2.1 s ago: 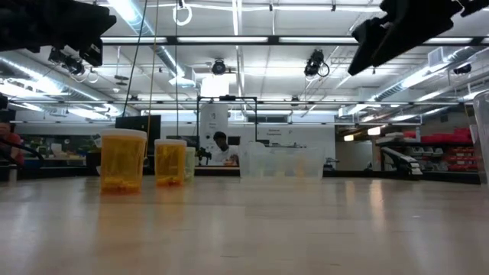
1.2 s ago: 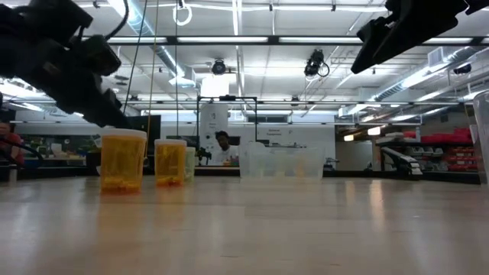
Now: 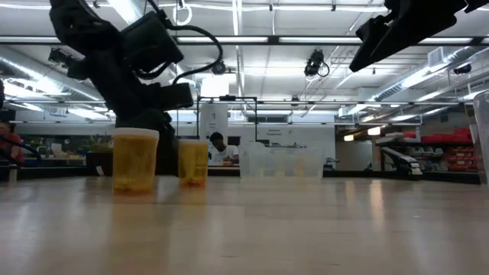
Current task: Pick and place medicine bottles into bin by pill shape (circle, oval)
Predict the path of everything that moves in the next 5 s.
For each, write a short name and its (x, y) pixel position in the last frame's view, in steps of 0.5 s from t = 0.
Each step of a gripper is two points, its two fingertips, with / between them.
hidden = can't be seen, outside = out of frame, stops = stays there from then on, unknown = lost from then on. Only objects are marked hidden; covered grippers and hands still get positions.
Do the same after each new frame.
large amber pill bottle: (135, 161) (142, 162) (139, 162) (137, 162) (137, 162) (142, 162) (163, 163) (194, 163) (211, 163) (227, 163) (239, 163)
smaller amber pill bottle: (193, 163) (220, 164) stops
robot's left gripper: (183, 173)/(182, 174) (211, 170)/(212, 172) (201, 176)/(201, 177) (160, 166)/(157, 166) (120, 174)/(115, 174) (123, 174)/(117, 173) (151, 174)/(146, 172) (166, 171)/(162, 169) (184, 184)/(180, 182) (205, 194)/(202, 193) (205, 163)/(199, 160)
robot's right gripper: (373, 61)/(352, 71) (374, 60)/(352, 71) (374, 60)/(352, 71) (374, 60)/(352, 71) (373, 60)/(352, 71) (374, 60)/(353, 71) (373, 58)/(351, 70) (373, 58)/(352, 70) (372, 57)/(351, 69) (371, 57)/(351, 69) (362, 75)/(340, 86)

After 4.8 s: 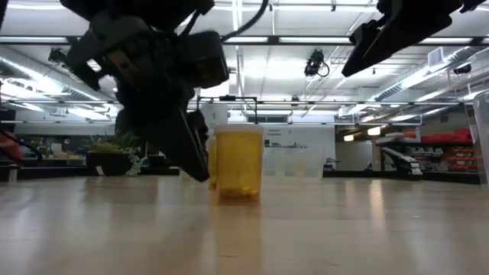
large amber pill bottle: (238, 163) (239, 163) (240, 163) (240, 163) (240, 163) (240, 163) (240, 163) (240, 163) (240, 163) (246, 164) (251, 159)
robot's left gripper: (202, 176)/(197, 173) (195, 149)/(189, 145) (181, 120)/(175, 115) (168, 109)/(161, 104) (159, 108)/(152, 103) (153, 76)/(145, 70) (138, 102)/(130, 97) (125, 80)/(116, 74) (119, 94)/(111, 88) stops
robot's right gripper: (366, 63)/(345, 76) (355, 74)/(331, 87) (335, 76)/(310, 91) (281, 50)/(262, 68) (269, 30)/(252, 51) (261, 25)/(245, 47) (229, 87)/(220, 98) (210, 87)/(202, 101) (219, 123)/(207, 128) (240, 143)/(223, 144) (242, 149)/(229, 148)

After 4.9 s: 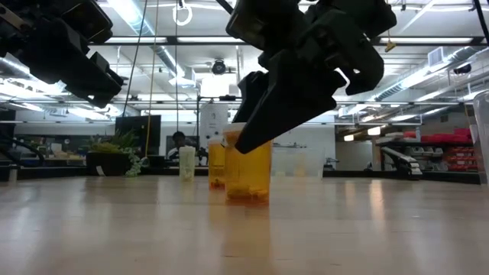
large amber pill bottle: (248, 164) (261, 138) (303, 58) (397, 9) (470, 8) (486, 31) hidden hidden hidden hidden hidden
robot's right gripper: (243, 149)/(228, 148) (255, 127)/(240, 130) (300, 40)/(276, 58) outside outside outside/(462, 28) outside/(470, 97) outside/(480, 130) outside/(471, 128) outside/(464, 114) (442, 64)/(397, 88)

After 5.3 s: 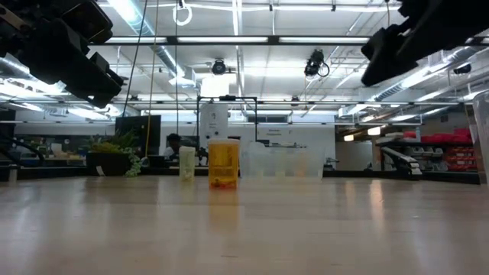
robot's right gripper: (400, 63)/(366, 85) (334, 99)/(316, 112) (275, 114)/(269, 123) (227, 104)/(225, 110) (216, 107)/(216, 113) (200, 106)/(202, 112) (203, 136)/(203, 138) (211, 139)/(209, 142) (221, 144)/(218, 146) (225, 158)/(222, 159) (226, 159)/(223, 160)

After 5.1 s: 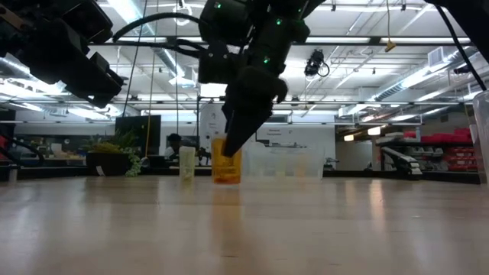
smaller amber pill bottle: (226, 159) (257, 130) (336, 60) hidden hidden hidden hidden hidden hidden hidden hidden
robot's right gripper: (228, 154)/(224, 155) (266, 124)/(251, 132) (355, 50)/(315, 74) outside/(420, 18) outside outside outside outside outside outside/(452, 25) outside

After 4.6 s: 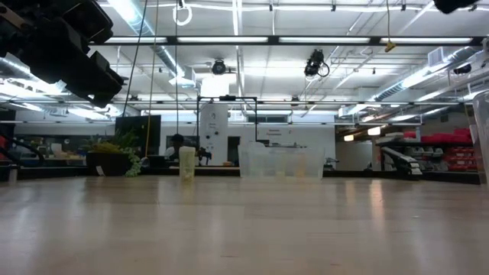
robot's left gripper: (119, 93)/(111, 87) (119, 93)/(111, 87) (119, 92)/(112, 87) (120, 93)/(111, 87) (120, 93)/(111, 86) (120, 93)/(111, 86) (158, 75)/(154, 70) (167, 75)/(164, 71) (168, 77)/(166, 73) (183, 77)/(184, 74) (211, 97)/(213, 95)
robot's right gripper: outside/(441, 12) outside (442, 5)/(402, 24) (423, 40)/(396, 52) (439, 39)/(408, 51) (436, 27)/(407, 46) outside/(401, 12) (410, 55)/(389, 66) (410, 51)/(392, 61) (412, 60)/(393, 68) (412, 61)/(393, 69)

